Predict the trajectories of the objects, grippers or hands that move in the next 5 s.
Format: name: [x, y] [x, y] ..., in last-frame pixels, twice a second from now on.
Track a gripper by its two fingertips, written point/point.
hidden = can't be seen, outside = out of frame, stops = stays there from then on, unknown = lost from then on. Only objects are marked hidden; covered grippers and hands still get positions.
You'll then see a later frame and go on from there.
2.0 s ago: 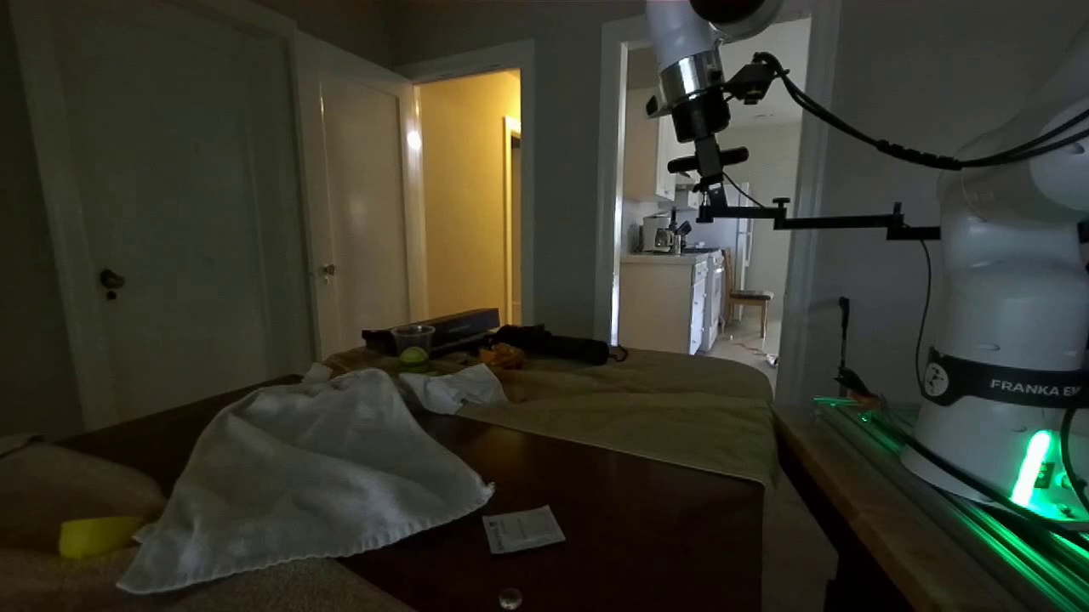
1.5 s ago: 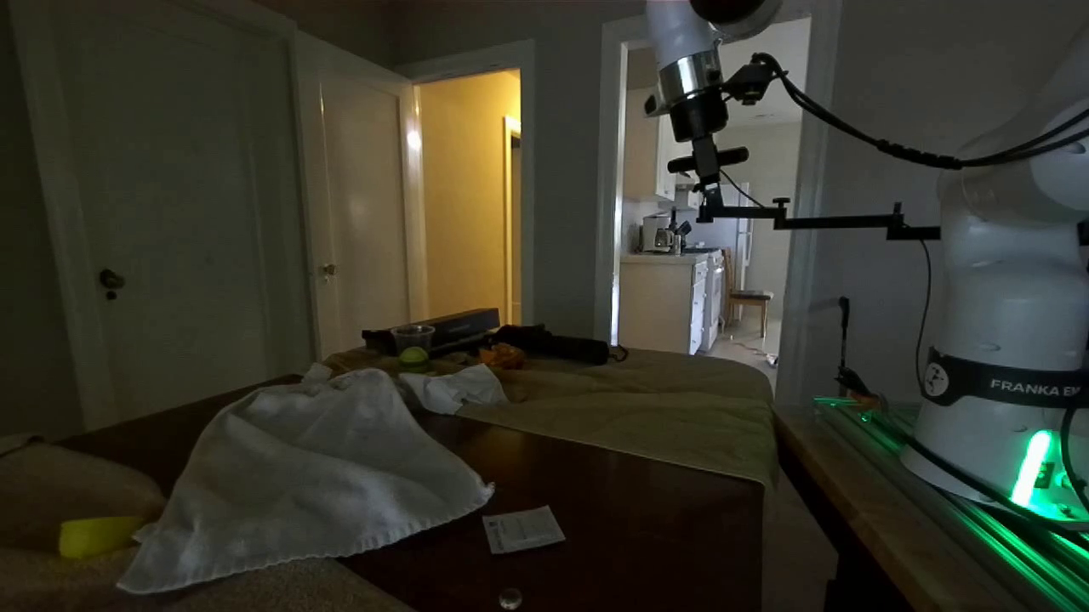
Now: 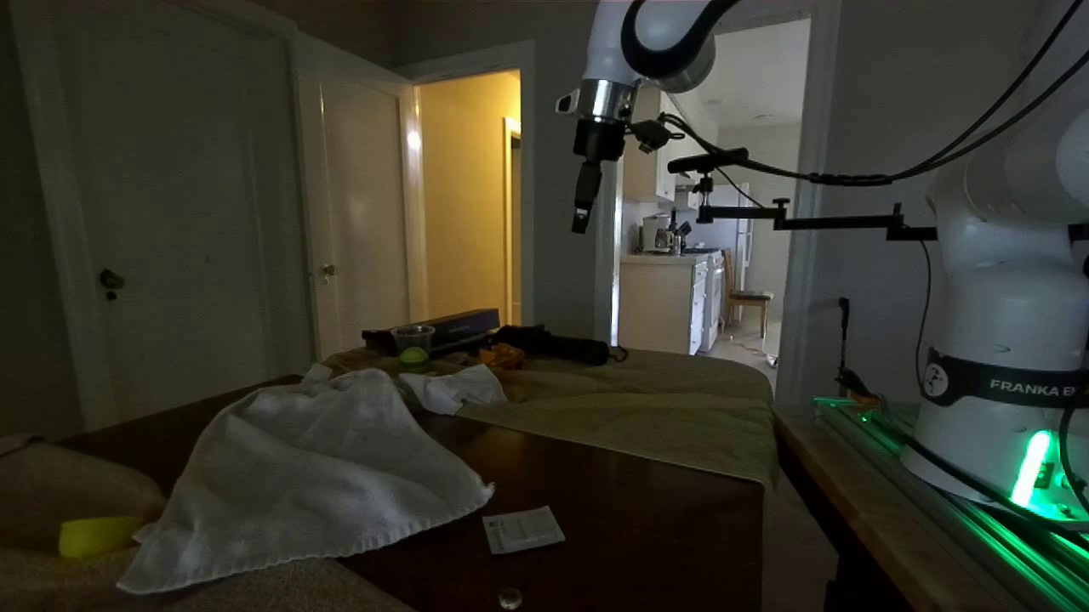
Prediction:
gripper: [580, 226]/[577, 233] [581, 226]/[577, 233] [558, 224]/[561, 234] [475, 241]/[487, 254] [402, 265]/[414, 277] [387, 270]/[384, 278] [384, 276]/[380, 283] [343, 317]/[330, 317] [311, 365]/[301, 365] [288, 413]/[272, 419] [269, 408]/[254, 413]

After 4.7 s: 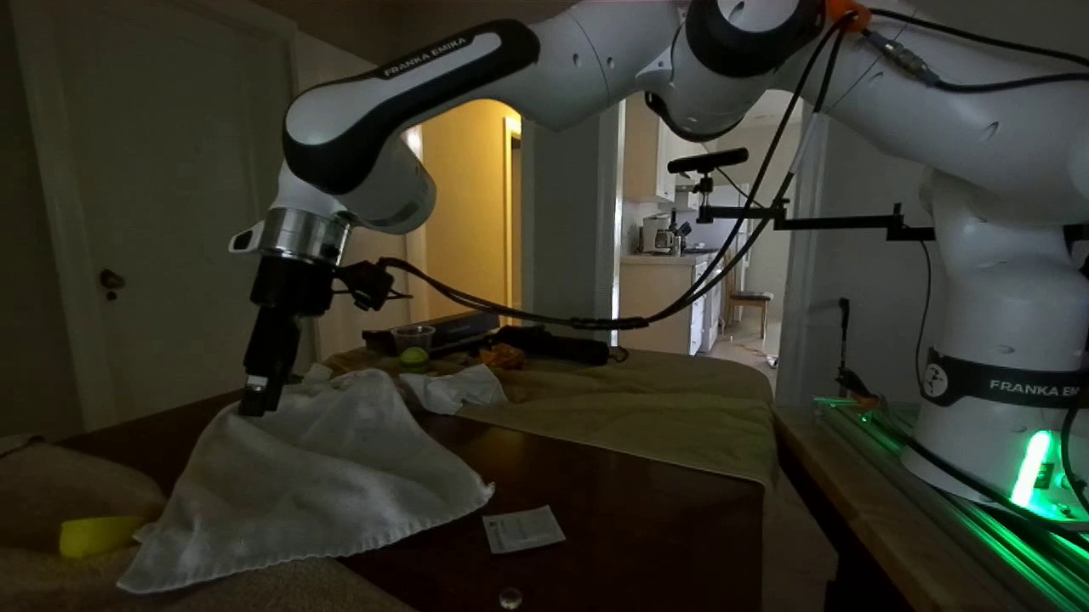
gripper: [269, 411]/[255, 416] [267, 417]/[242, 422] [246, 467]/[188, 486] [285, 449]/[234, 485] [260, 459]/[208, 513] [262, 479]/[222, 540] [236, 497]/[212, 559] [218, 497]/[210, 565] [219, 493]/[209, 562] [252, 465]/[222, 539] [239, 465]/[202, 547]

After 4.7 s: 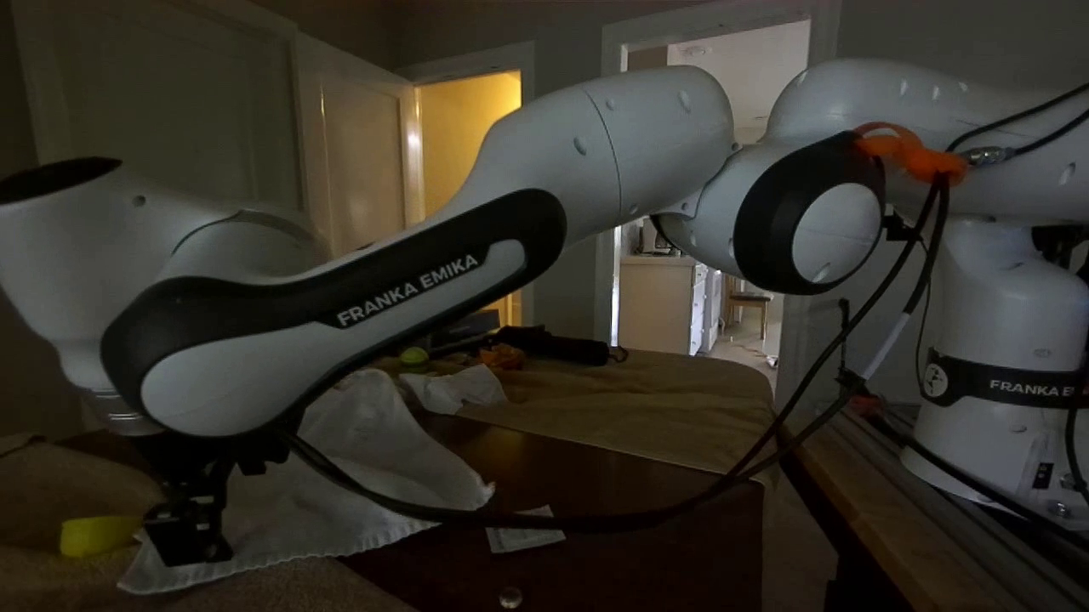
gripper: [254, 470]/[221, 548] [228, 450]/[189, 531] [195, 451]/[156, 536] [164, 491]/[127, 584] [166, 507]/[135, 589] [164, 531]/[153, 562] [167, 521]/[147, 574] [166, 508]/[131, 605] [199, 512]/[173, 605] [228, 487]/[208, 572] [240, 498]/[232, 540]

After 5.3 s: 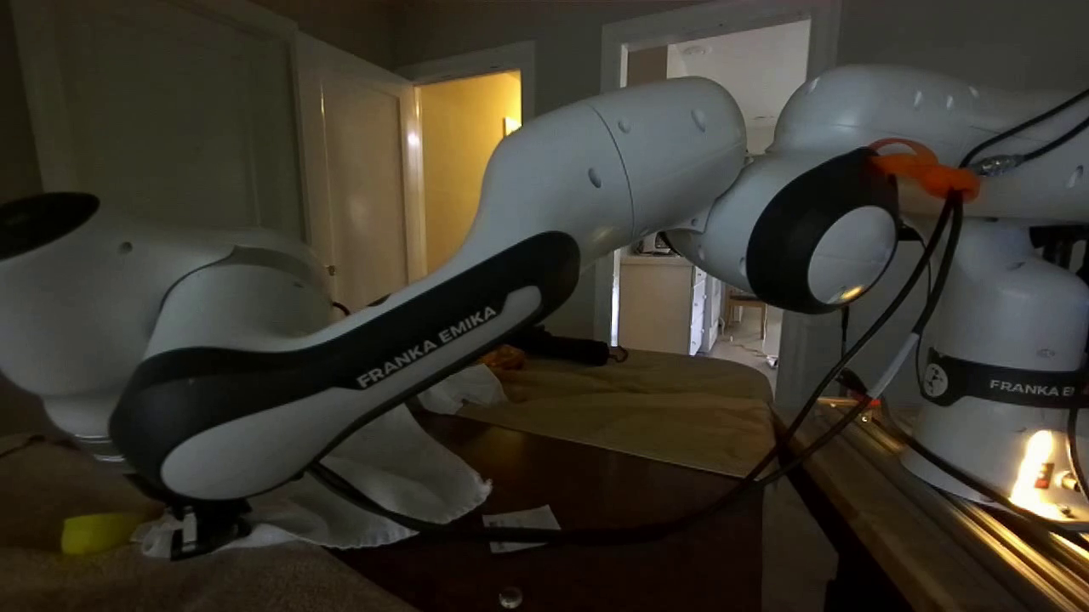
white towel with orange pattern: [315, 471] [313, 463] [302, 463] [280, 472] [252, 491] [238, 501] [243, 483] [259, 459] [284, 437] [296, 424] [293, 422]
gripper: [240, 510]/[236, 529] [228, 497]/[228, 500] [202, 472]/[201, 475] [166, 491]/[165, 495] [90, 504]/[90, 508] [28, 505]/[28, 509] [134, 398]/[134, 401] [236, 344]/[234, 346] [314, 311]/[313, 312] [353, 307]/[352, 309] [305, 310]/[304, 312]

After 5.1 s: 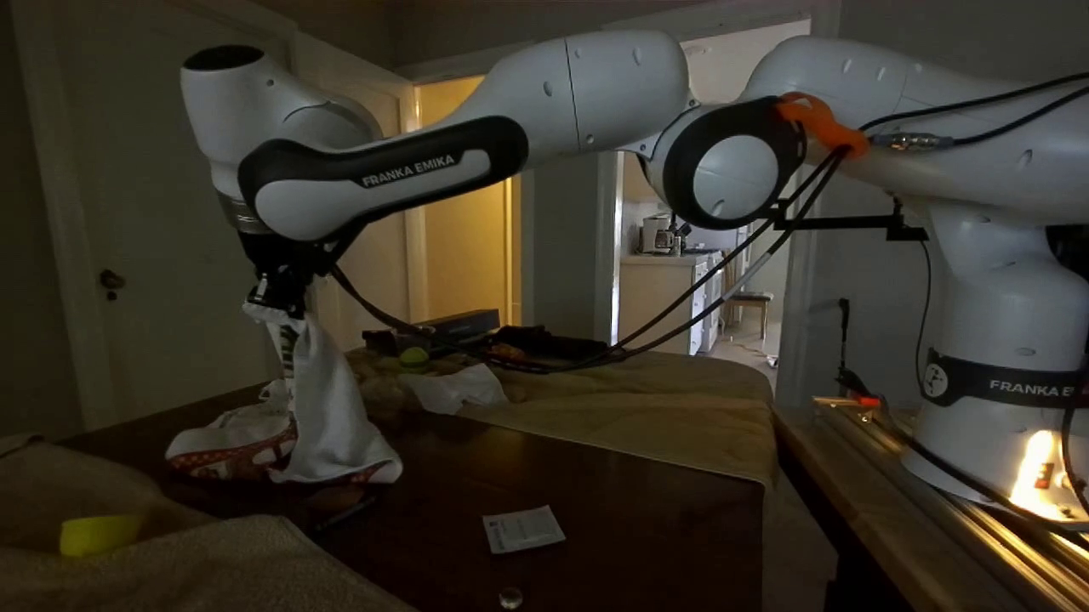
gripper: [298, 311]/[296, 312] [297, 314]/[296, 315] [318, 324]/[317, 326] [310, 344]/[308, 345] [305, 375]/[304, 376] [313, 380]/[312, 381] [339, 370]/[338, 371] [348, 362]/[334, 377] [343, 339]/[314, 373] [359, 364]/[328, 404] [372, 383]/[344, 424]

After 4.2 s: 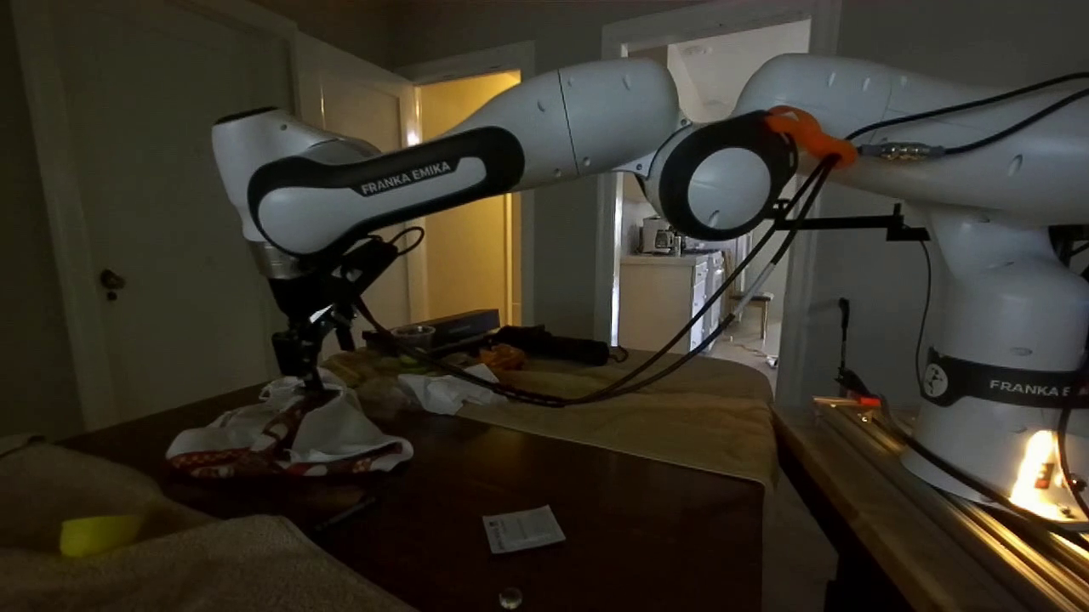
gripper: [348, 348]/[317, 385] [366, 371]/[336, 411] [371, 394]/[345, 436] [359, 415]/[336, 458] [345, 424]/[333, 450] [341, 430]/[335, 446] [332, 421]/[321, 449] [330, 427]/[321, 450] [318, 426]/[310, 450] [316, 430]/[308, 452] [321, 437]/[315, 455]

